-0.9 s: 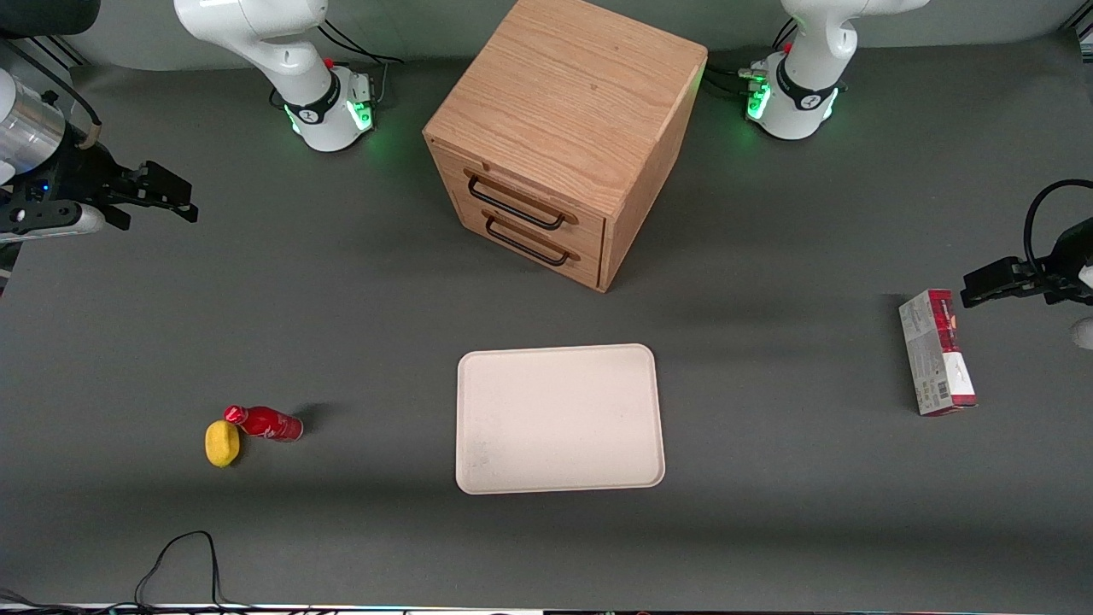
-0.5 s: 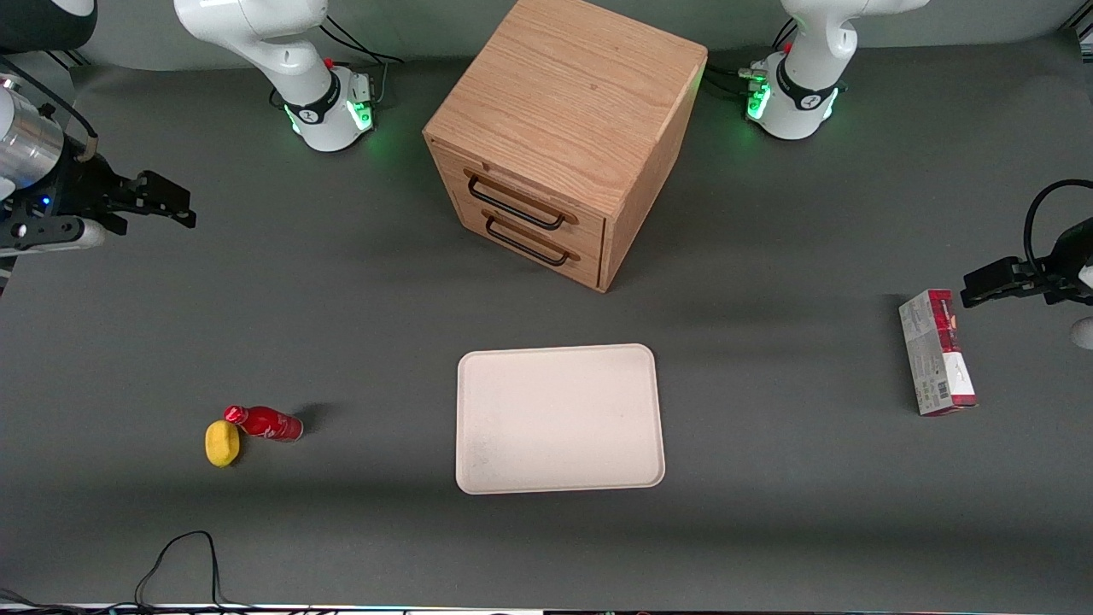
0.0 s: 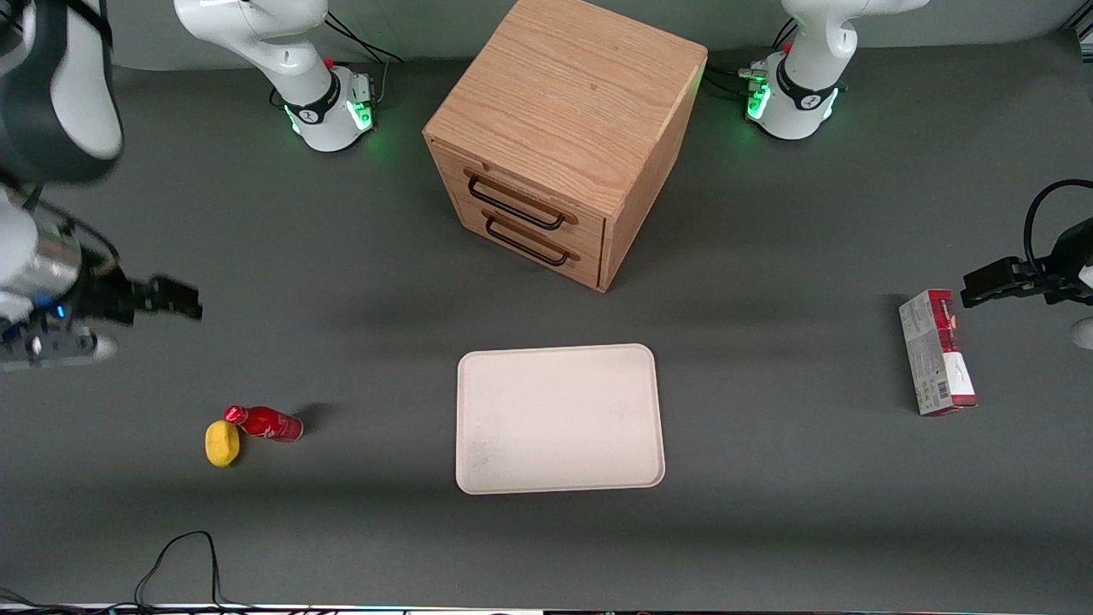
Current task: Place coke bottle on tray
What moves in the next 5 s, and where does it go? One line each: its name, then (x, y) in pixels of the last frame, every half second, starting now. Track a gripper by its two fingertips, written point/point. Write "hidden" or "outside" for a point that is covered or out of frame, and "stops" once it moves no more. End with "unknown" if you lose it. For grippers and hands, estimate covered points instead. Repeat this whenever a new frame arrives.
red coke bottle: (266, 422) (266, 422) (266, 422) (266, 419) (266, 388) (296, 346) (438, 397) (475, 442) stops
left gripper: (200, 316)/(196, 296) (224, 365)/(226, 344) (249, 413)/(256, 393) (248, 416)/(254, 402) (243, 385)/(248, 371) (275, 337)/(280, 324) (430, 394)/(436, 381) (473, 446)/(473, 432) (474, 447)/(474, 423) (381, 381)/(379, 358) (289, 315)/(285, 292)

